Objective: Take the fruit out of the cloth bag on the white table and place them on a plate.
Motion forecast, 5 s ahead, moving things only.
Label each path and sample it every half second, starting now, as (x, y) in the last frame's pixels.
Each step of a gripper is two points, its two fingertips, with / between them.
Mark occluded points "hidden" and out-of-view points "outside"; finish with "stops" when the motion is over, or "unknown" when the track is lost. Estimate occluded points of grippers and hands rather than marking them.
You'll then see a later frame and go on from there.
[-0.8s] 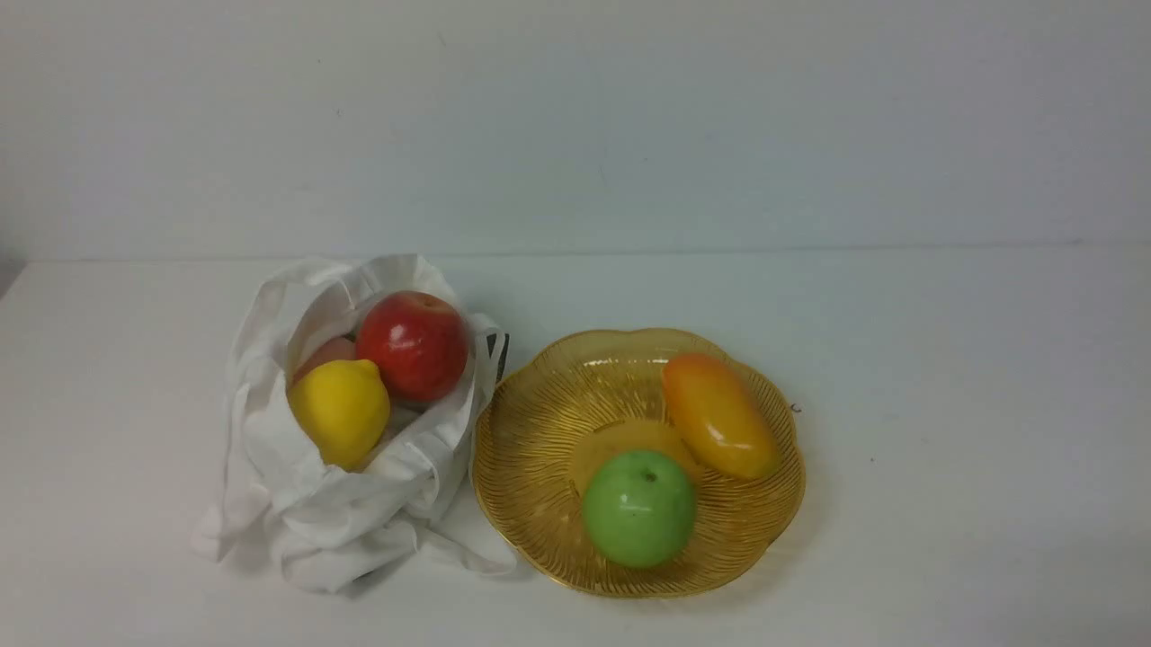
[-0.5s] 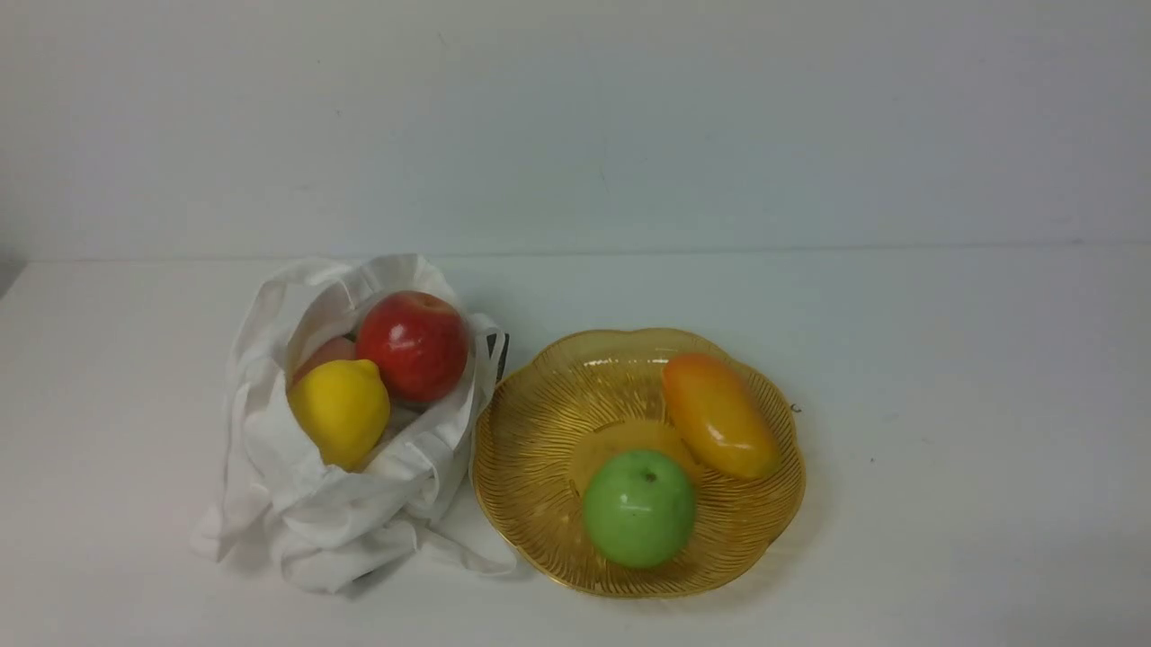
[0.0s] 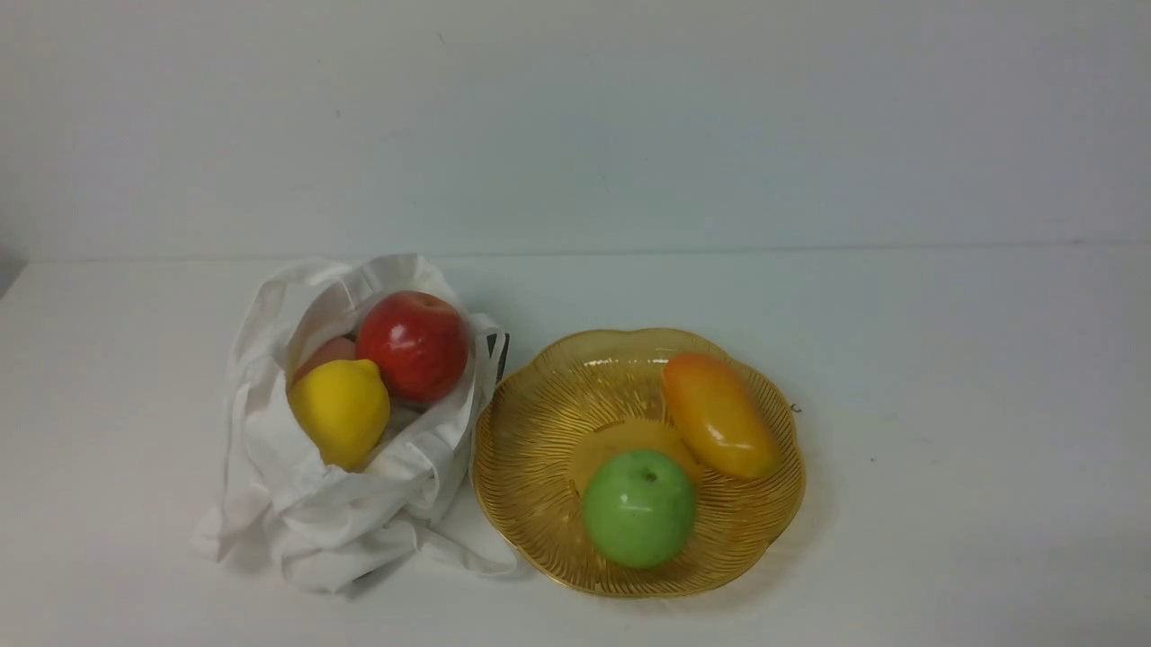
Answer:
red apple: (412, 347) (412, 347) (412, 347) (412, 347) (412, 347) (410, 350) (413, 365) (481, 348) (536, 392) (543, 446) (542, 456)
robot's left gripper: outside outside outside (301, 308)/(301, 308) (401, 306)/(419, 316) (376, 287)/(454, 330) (383, 323)/(453, 350) (392, 255)/(473, 285) (539, 360)/(606, 402) (524, 374)/(591, 425) (456, 278)/(496, 304)

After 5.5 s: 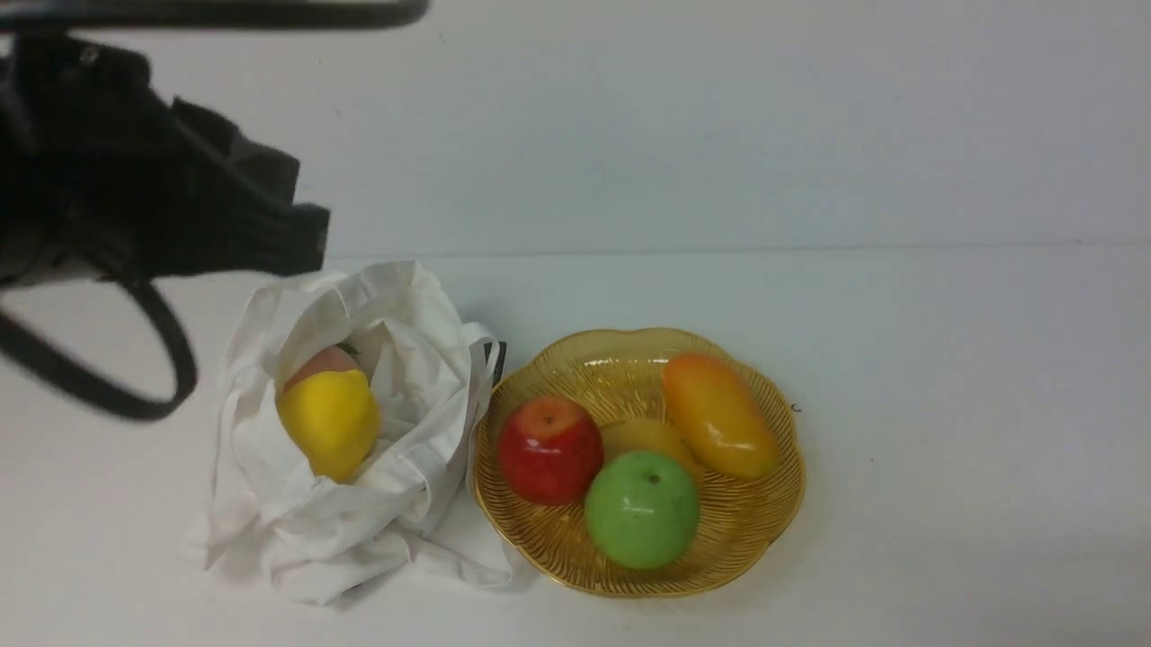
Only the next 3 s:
robot's left gripper: (272, 196)/(272, 196) (159, 392)/(159, 392) outside (40, 600)/(40, 600) outside stops

